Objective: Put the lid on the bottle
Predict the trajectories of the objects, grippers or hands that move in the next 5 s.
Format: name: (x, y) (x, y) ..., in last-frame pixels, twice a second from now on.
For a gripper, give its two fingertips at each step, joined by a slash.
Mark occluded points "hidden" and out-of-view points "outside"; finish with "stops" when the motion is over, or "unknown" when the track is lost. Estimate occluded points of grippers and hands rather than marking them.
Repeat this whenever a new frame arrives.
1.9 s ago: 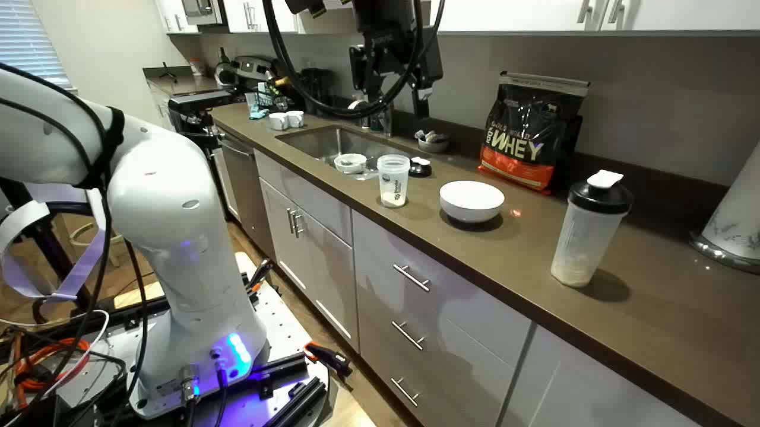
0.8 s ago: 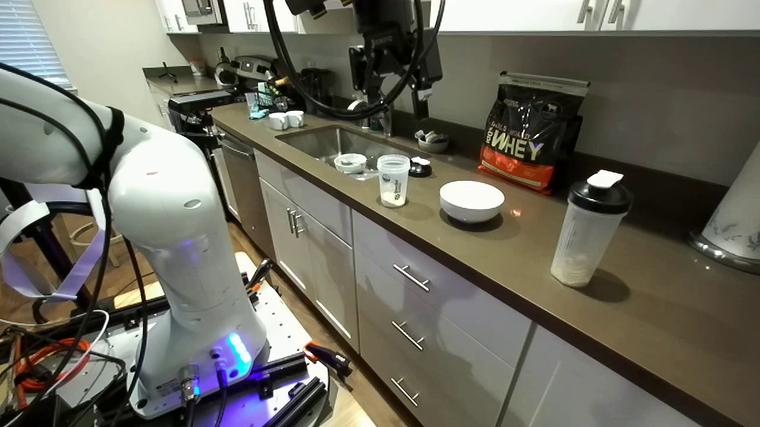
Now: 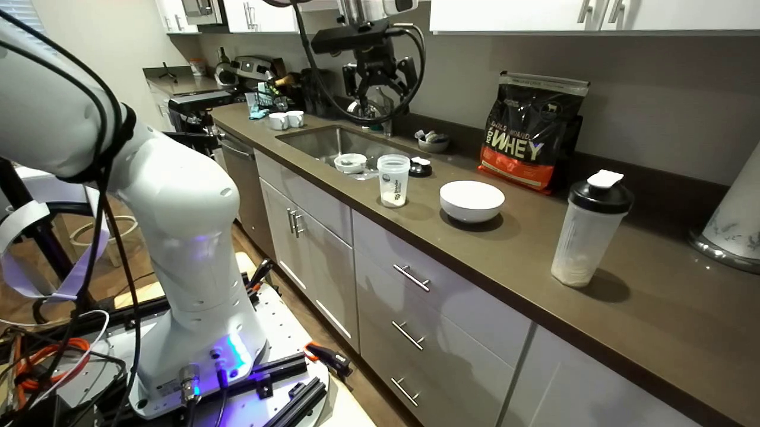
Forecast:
gripper: (406, 115)/(369, 116) (403, 111)/(370, 112) (406, 111)/(376, 114) (405, 117)/(376, 120) (406, 116)/(377, 119) (414, 120)/(387, 126) (424, 130)/(398, 138) (428, 135)/(404, 143) (428, 139)/(407, 146) (428, 144)/(407, 152) (426, 151)/(406, 158)

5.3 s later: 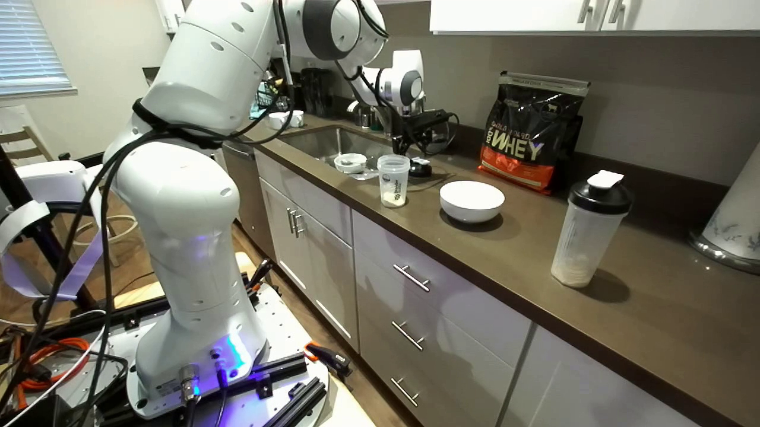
black shaker lid with white cap: (419, 167) (419, 167) (419, 167) (420, 167) (421, 167) (422, 167) (421, 158) (418, 151) (414, 143) (412, 131) (409, 131)
gripper: (423, 156)/(405, 163) (428, 156)/(410, 163) (429, 158)/(414, 164) (427, 162)/(418, 166) (428, 162)/(420, 165) (430, 160)/(422, 164) (430, 151)/(422, 154) (425, 148)/(416, 152) (423, 135)/(414, 140) (422, 121)/(412, 126) (423, 119)/(413, 124)

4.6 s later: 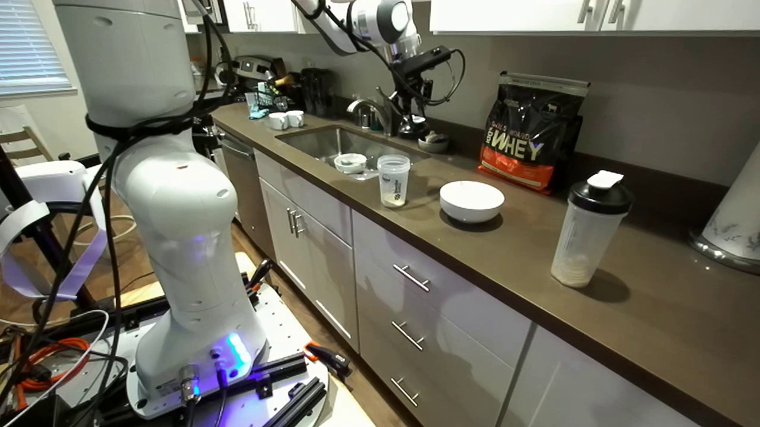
black shaker lid with white cap: (412, 128) (409, 131) (405, 135) (400, 140) (395, 146) (391, 151) stops
gripper: (422, 119)/(413, 124) (422, 120)/(411, 125) (416, 128)/(404, 131) (409, 134)/(397, 137) (404, 139)/(391, 141) (400, 146)/(387, 148) (398, 148)/(385, 149) (398, 146)/(386, 148) stops

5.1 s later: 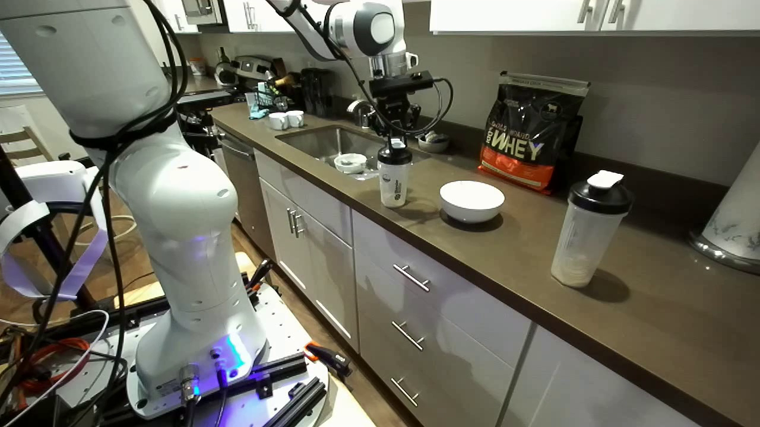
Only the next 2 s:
gripper: (404, 146)/(392, 148) (404, 147)/(391, 150) (404, 150)/(391, 152) (409, 146)/(386, 151) (412, 132)/(380, 138)

